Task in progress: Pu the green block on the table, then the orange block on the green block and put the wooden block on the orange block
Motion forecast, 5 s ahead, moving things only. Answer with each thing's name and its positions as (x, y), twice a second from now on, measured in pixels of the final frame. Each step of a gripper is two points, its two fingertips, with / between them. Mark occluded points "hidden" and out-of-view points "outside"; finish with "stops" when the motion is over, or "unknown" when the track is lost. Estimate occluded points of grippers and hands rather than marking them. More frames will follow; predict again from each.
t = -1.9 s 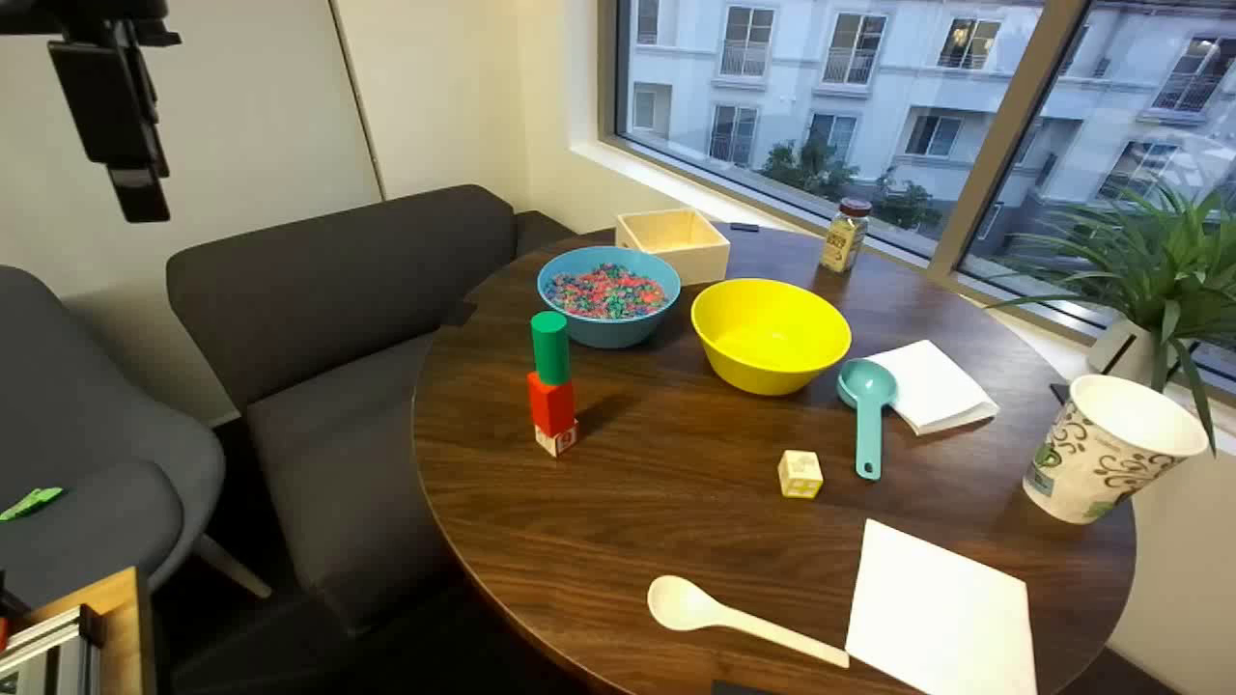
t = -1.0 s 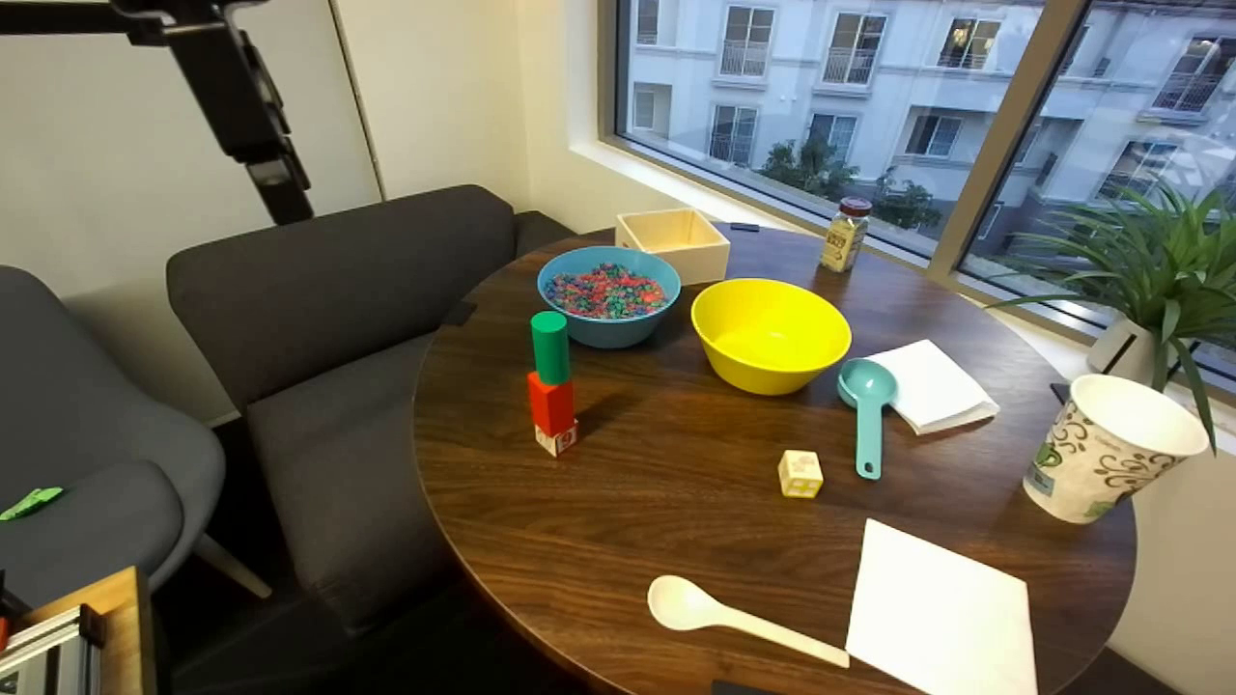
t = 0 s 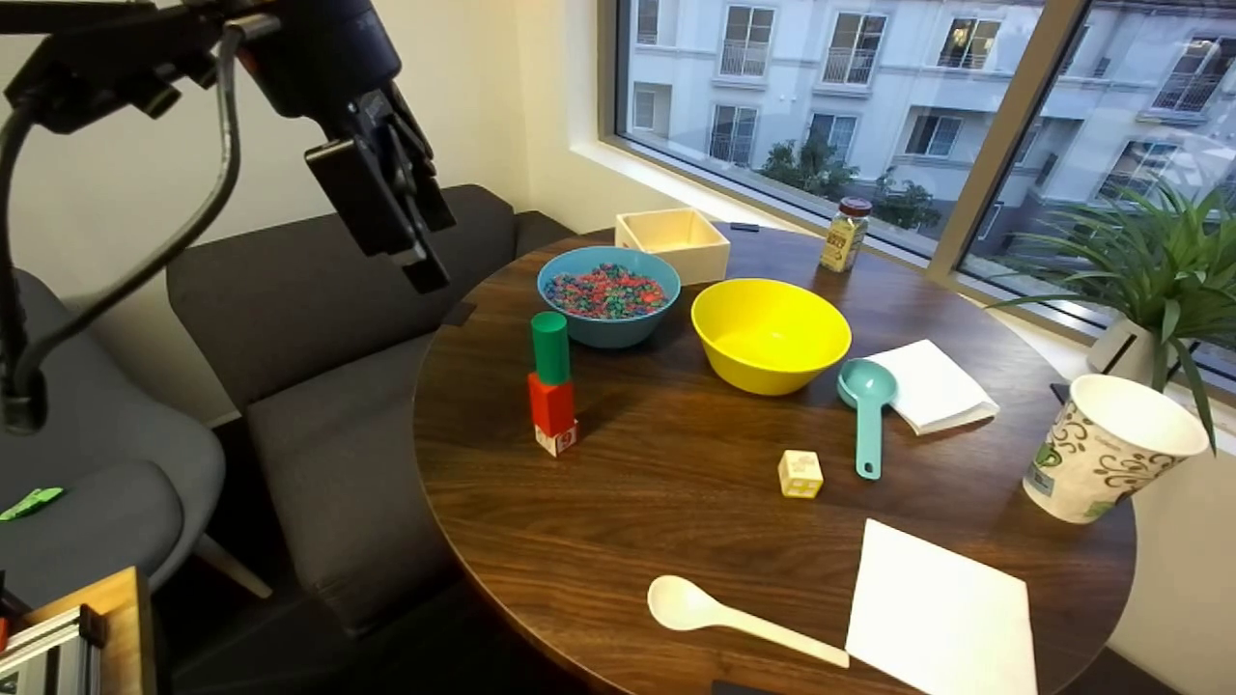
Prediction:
green cylinder block: (550, 347) (550, 347) (550, 347) (550, 347) (550, 347) (551, 348) (554, 347) (568, 331) (606, 351) (619, 373) (631, 395)
gripper: (440, 287)/(446, 232) (483, 331)/(490, 267) (504, 354)/(511, 288) (524, 362)/(531, 296) (537, 370)/(545, 303) (548, 364)/(552, 314) (554, 353)/(555, 330) (573, 324)/(574, 302) (607, 351)/(611, 324) (614, 384)/(619, 357) (653, 417)/(656, 390)

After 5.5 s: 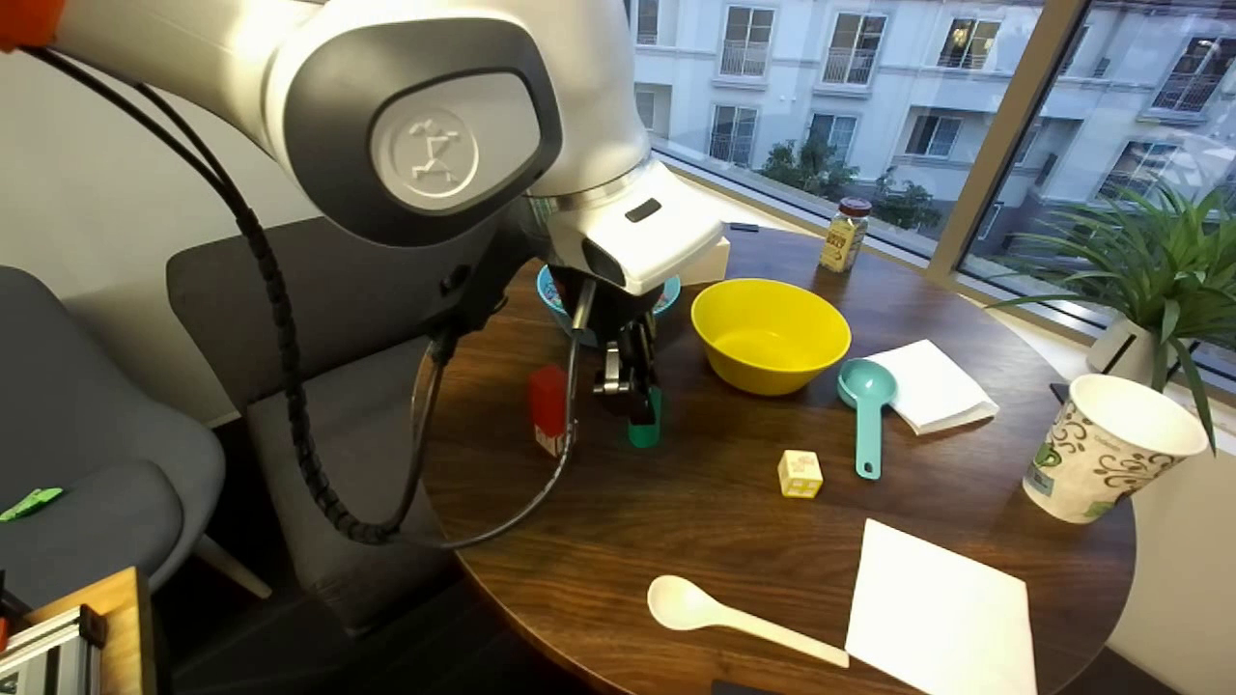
gripper: (645, 422)/(647, 396) (635, 431)/(637, 405) (628, 427)/(629, 402) (629, 432)/(629, 406) (629, 444)/(628, 384) (626, 421)/(621, 353) (598, 408)/(588, 342) (569, 397)/(545, 331) (553, 416)/(522, 350) (549, 425)/(514, 367) (555, 425)/(520, 371)

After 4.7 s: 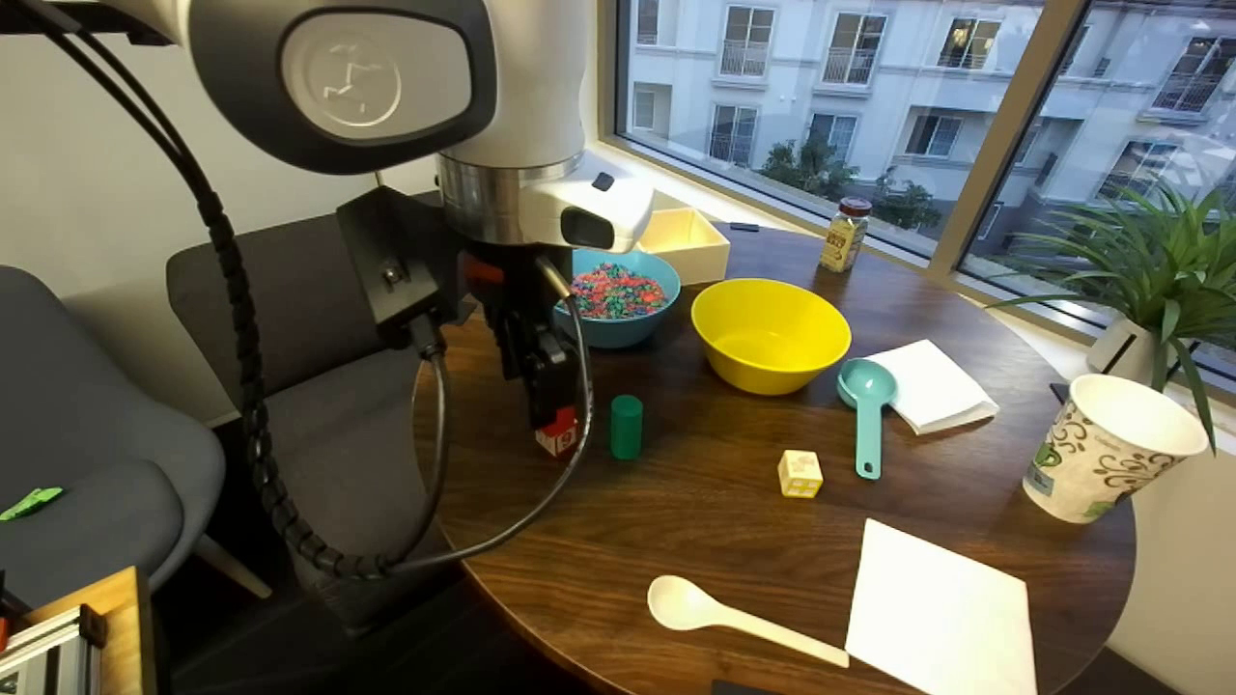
orange-red rectangular block: (552, 400) (552, 400) (552, 400) (556, 398) (573, 388) (591, 382) (607, 380) (624, 379) stops
gripper: (545, 426)/(517, 381) (568, 424)/(525, 364) (568, 417)/(539, 383) (562, 409)/(545, 390) (579, 401)/(562, 380) (599, 385)/(585, 363) (619, 390)/(610, 367) (631, 392)/(624, 369) (637, 391)/(630, 368) (638, 392)/(632, 369) (642, 408)/(628, 354)

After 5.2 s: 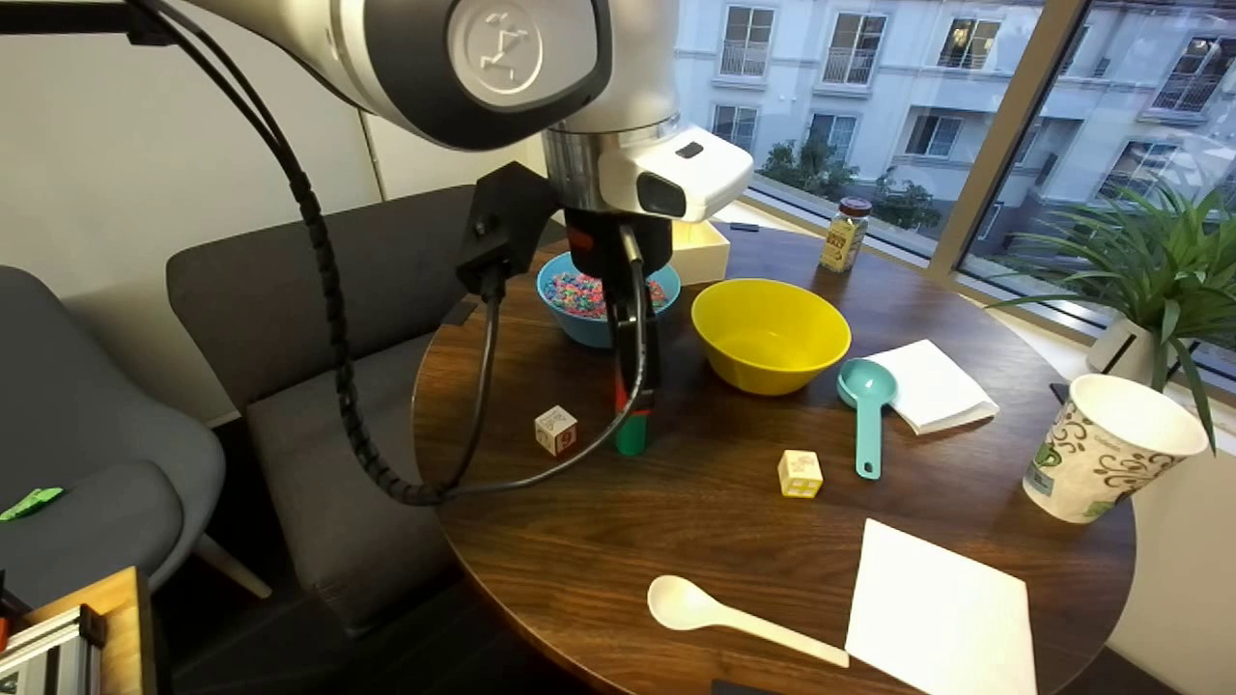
wooden block with red number: (556, 430) (556, 430) (556, 430) (556, 430) (556, 430) (556, 430) (556, 430) (557, 428) (566, 399) (597, 332) (626, 295)
gripper: (643, 408)/(627, 345) (615, 389)/(601, 327) (562, 388)/(546, 321) (530, 428)/(497, 360) (545, 448)/(505, 384) (562, 446)/(519, 387) (566, 447)/(531, 402) (557, 442)/(541, 422) (568, 417)/(552, 397) (604, 342)/(585, 323) (629, 303)/(611, 283)

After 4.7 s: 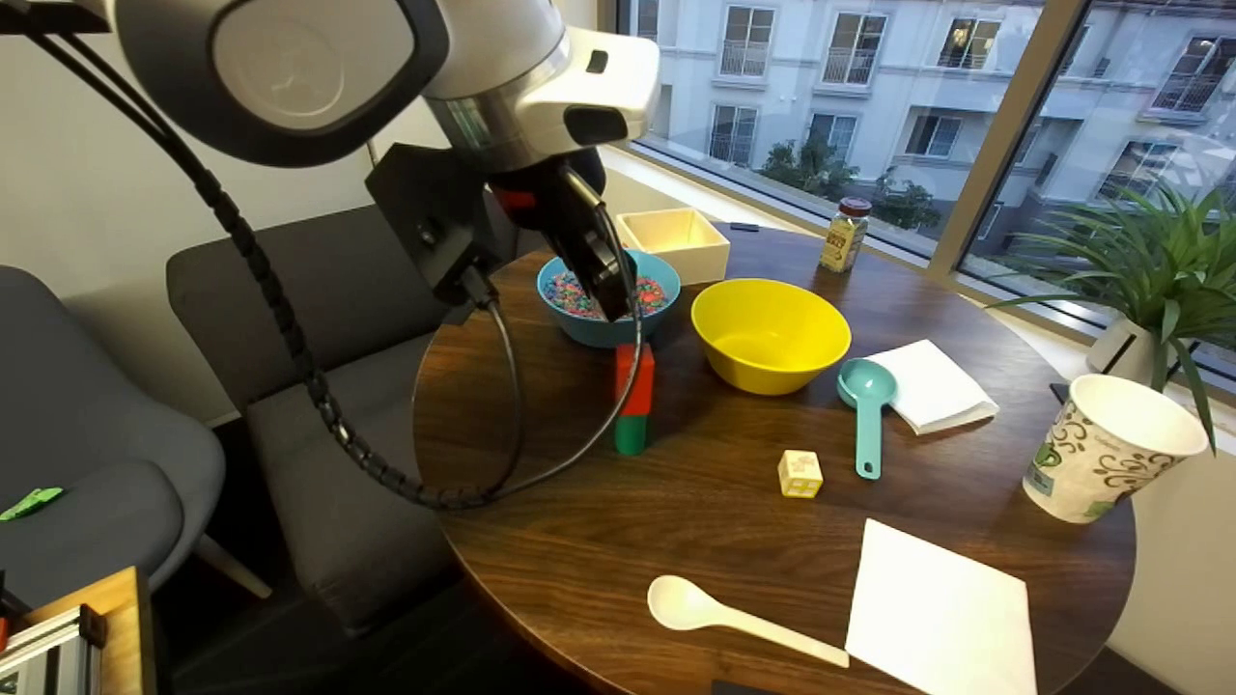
wooden block with red number: (616, 301) (633, 290) (626, 297) (631, 314) (636, 329) stops
gripper: (618, 314)/(599, 296) (635, 302)/(618, 281) (624, 314)/(612, 291) (630, 341)/(622, 317) (633, 347)/(627, 324) (635, 352)/(629, 328) stops

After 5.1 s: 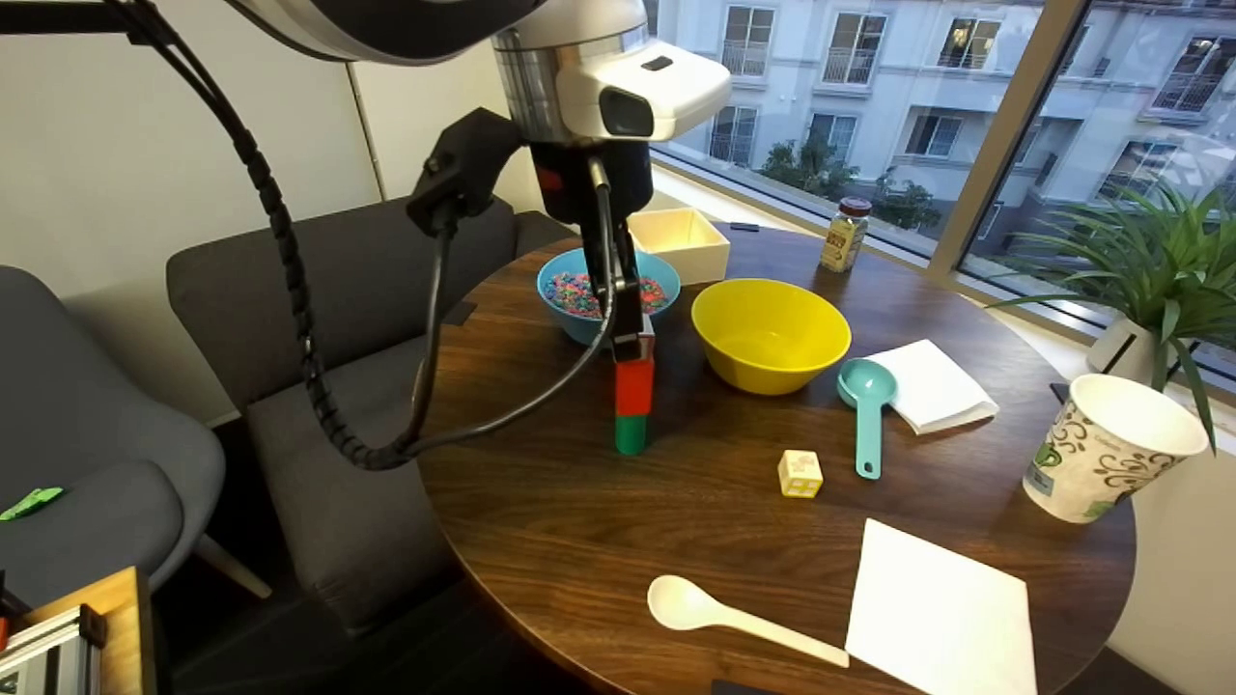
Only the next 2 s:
gripper: (630, 359)/(625, 336) (632, 361)/(625, 336) (633, 366)/(618, 310) (644, 313)/(623, 258) (642, 225)/(616, 178)

